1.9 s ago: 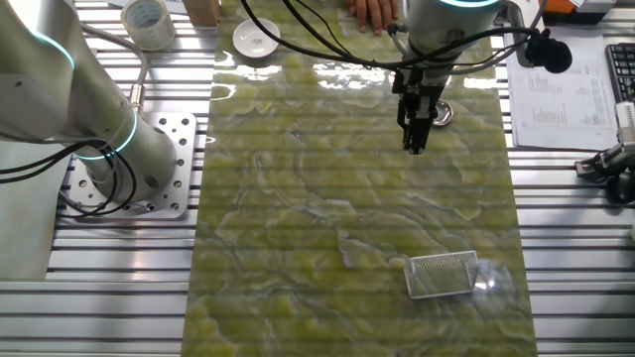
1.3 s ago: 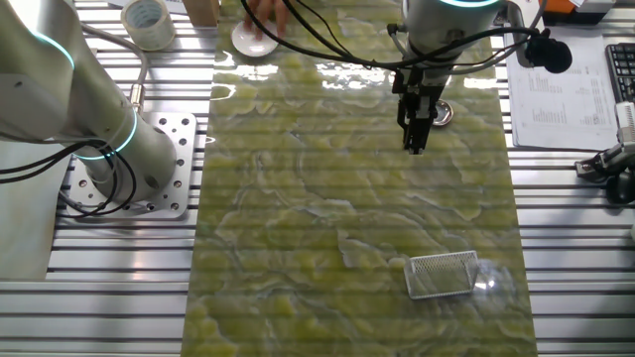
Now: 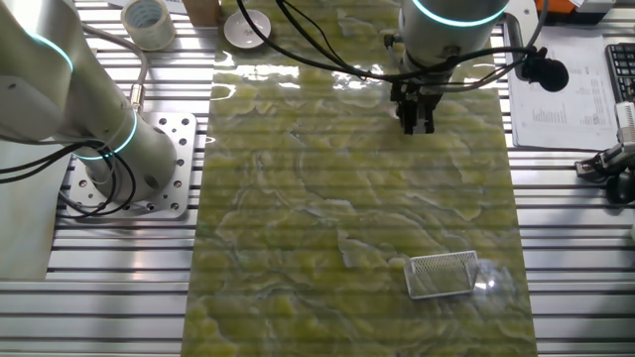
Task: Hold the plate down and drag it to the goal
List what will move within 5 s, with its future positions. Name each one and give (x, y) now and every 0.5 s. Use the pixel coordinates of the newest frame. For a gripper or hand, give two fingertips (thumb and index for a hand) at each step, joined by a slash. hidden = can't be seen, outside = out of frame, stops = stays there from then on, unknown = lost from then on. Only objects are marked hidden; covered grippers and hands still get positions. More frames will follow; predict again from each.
small shiny metal plate: (411, 106) (383, 96) (446, 87) (397, 84) (355, 80) hidden hidden hidden (403, 76) (387, 77) (371, 78)
human hand on the left: (420, 94)/(411, 102) (396, 86)/(387, 91) (455, 75)/(447, 80) (408, 72)/(399, 77) (367, 69)/(357, 73) (430, 65)/(421, 70) (424, 65)/(415, 70) (418, 65)/(409, 70) (413, 64)/(404, 69) (397, 65)/(388, 71) (382, 66)/(373, 72)
gripper: (404, 116)/(405, 130) (404, 123)/(404, 123) (404, 122)/(404, 122) (404, 122)/(404, 122) (404, 121)/(404, 121) (406, 119)/(406, 119) (406, 112)/(406, 112) (406, 111)/(406, 111) (405, 112)/(405, 112) (407, 113)/(407, 113) (418, 111)/(418, 111)

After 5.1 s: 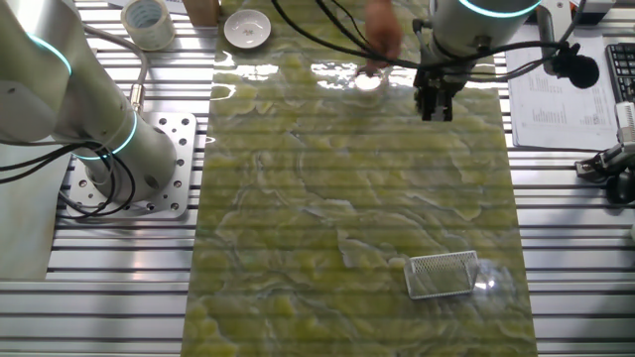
small shiny metal plate: (368, 78) (373, 80) (430, 74) (402, 74) (370, 74) (382, 71) (414, 68) (401, 70) (347, 76) (384, 76) (431, 67)
human hand on the left: (379, 66)/(370, 72) (384, 67)/(374, 74) (439, 62)/(430, 67) (414, 60)/(405, 65) (382, 60)/(373, 65) (394, 58)/(385, 62) (426, 54)/(417, 59) (411, 56)/(401, 61) (360, 63)/(350, 67) (397, 62)/(388, 67) (442, 54)/(433, 59)
gripper: (421, 108)/(421, 108) (427, 102)/(427, 104) (432, 97)/(432, 107) (440, 92)/(440, 102) (435, 81)/(435, 92) (430, 78)/(430, 88) (425, 76)/(426, 86) (427, 81)/(427, 91) (426, 80)/(426, 90) (424, 82)/(424, 89) (418, 91)/(418, 91)

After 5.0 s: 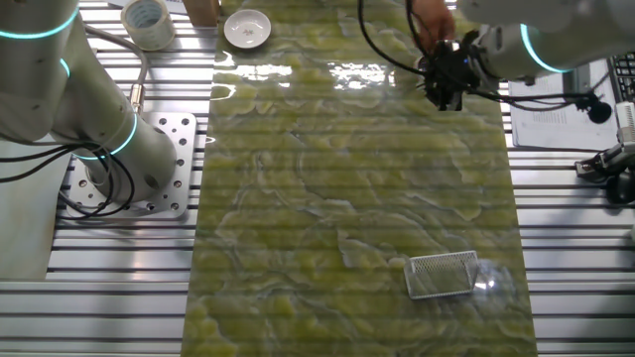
small shiny metal plate: (431, 67) (404, 71) (378, 75) (362, 76) (385, 72) (404, 68) (392, 68) (383, 68) (392, 67) (385, 67) (385, 68)
human hand on the left: (442, 54)/(433, 59) (416, 57)/(407, 62) (390, 60)/(381, 65) (375, 62)/(365, 67) (397, 57)/(388, 62) (416, 54)/(406, 59) (405, 54)/(395, 59) (397, 55)/(387, 60) (403, 53)/(394, 58) (398, 54)/(388, 59) (397, 54)/(387, 59)
gripper: (419, 91)/(419, 91) (420, 90)/(420, 93) (413, 85)/(415, 95) (388, 78)/(389, 88) (381, 85)/(383, 95) (394, 78)/(395, 88) (390, 78)/(391, 88) (382, 79)/(384, 89) (387, 77)/(389, 87) (390, 79)/(391, 86) (388, 81)/(388, 81)

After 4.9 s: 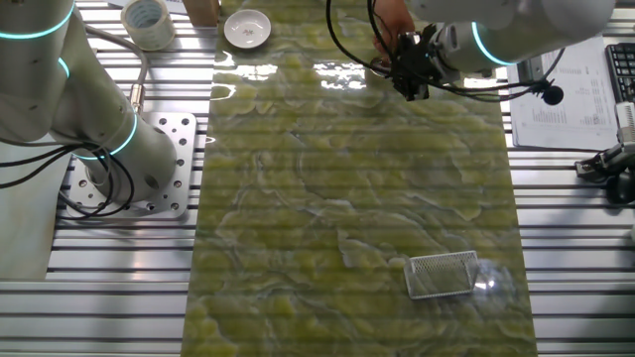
small shiny metal plate: (384, 67) (389, 70) (386, 72) (388, 76) (388, 79) (387, 82) (387, 84) (387, 86) (388, 88) stops
human hand on the left: (397, 54)/(387, 59) (399, 56)/(389, 61) (400, 56)/(391, 61) (411, 49)/(399, 49) outside outside outside outside outside (418, 47)/(406, 46) (414, 44)/(403, 45)
gripper: (387, 81)/(388, 82) (389, 83)/(390, 84) (390, 85)/(390, 86) (392, 87)/(392, 88) (392, 88)/(393, 89) (391, 92)/(392, 92) (392, 94)/(392, 94) (391, 95)/(392, 96) (392, 97)/(392, 98) stops

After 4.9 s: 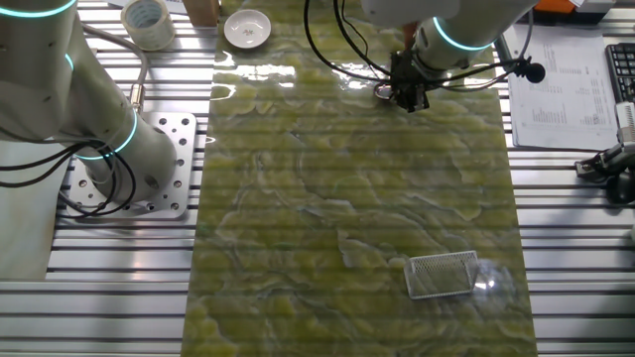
small shiny metal plate: (389, 91) (389, 93) (389, 94) (389, 96) (388, 98) (388, 100) (388, 101) (387, 105) stops
human hand on the left: (421, 50)/(410, 51) (388, 20)/(374, 21) outside outside outside outside outside outside outside outside outside
human hand on the right: outside outside outside outside outside outside outside (577, 24)/(568, 54) (591, 64)/(579, 97) (604, 86)/(604, 115) outside
gripper: (392, 101)/(393, 101) (393, 102)/(393, 103) (393, 103)/(394, 104) (394, 104)/(394, 105) (394, 106)/(394, 107) (394, 108)/(394, 108) (393, 109)/(393, 109) (393, 112)/(393, 113) stops

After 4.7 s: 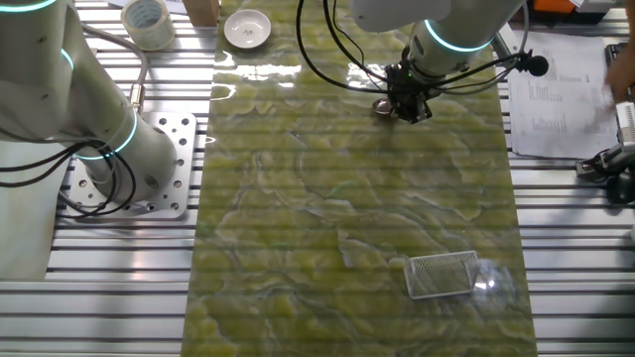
human hand on the left: outside outside outside outside outside outside outside (323, 58)/(315, 72) (377, 109)/(380, 120) (377, 110)/(377, 124) (379, 115)/(377, 127)

